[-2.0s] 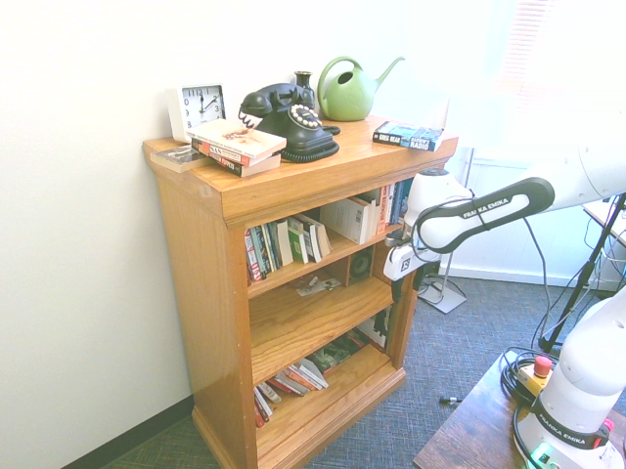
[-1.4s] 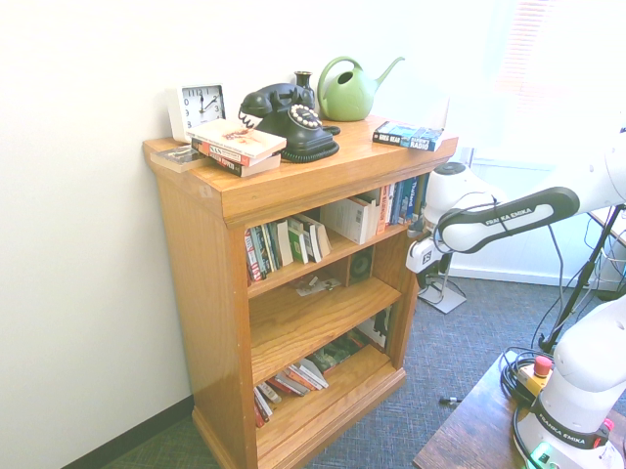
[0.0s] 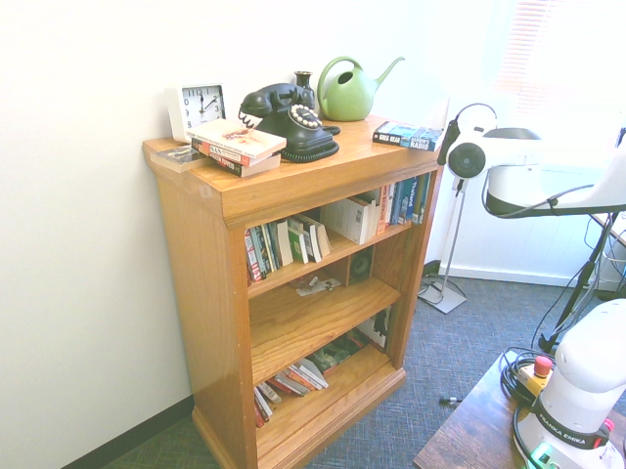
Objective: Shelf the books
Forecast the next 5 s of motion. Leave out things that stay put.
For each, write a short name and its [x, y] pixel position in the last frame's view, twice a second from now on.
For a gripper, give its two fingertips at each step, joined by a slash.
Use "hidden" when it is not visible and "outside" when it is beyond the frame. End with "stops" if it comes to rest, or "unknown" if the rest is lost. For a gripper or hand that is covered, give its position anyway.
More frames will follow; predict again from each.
blue paperback book: [408, 136] [408, 136] [408, 136] [408, 136] [407, 136] [407, 137] [417, 134] [450, 133] [447, 194] [405, 230] [375, 238]
robot gripper: [449, 179]/[455, 149] [429, 172]/[433, 143] [422, 163]/[425, 135] [421, 158]/[425, 131] [421, 153]/[424, 133] [421, 148]/[423, 136] [427, 143]/[430, 132] [453, 139]/[459, 132] [454, 199]/[461, 193] [413, 235]/[420, 229] [383, 244]/[390, 238]

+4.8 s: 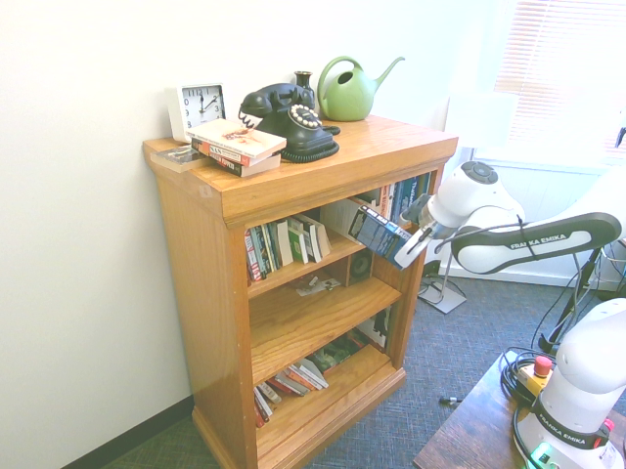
blue paperback book: [379, 235] [368, 242] [363, 239] [360, 232] [355, 232] [347, 231] [336, 228] [330, 226] [327, 227] stops
robot gripper: [388, 241]/[395, 235] [375, 249]/[383, 243] [370, 245]/[378, 239] [366, 237]/[374, 231] [361, 236]/[368, 230] [352, 236]/[359, 230] [341, 232]/[349, 226] [334, 230]/[342, 225] [328, 234]/[345, 224] [333, 234]/[352, 223] [341, 232]/[360, 221]

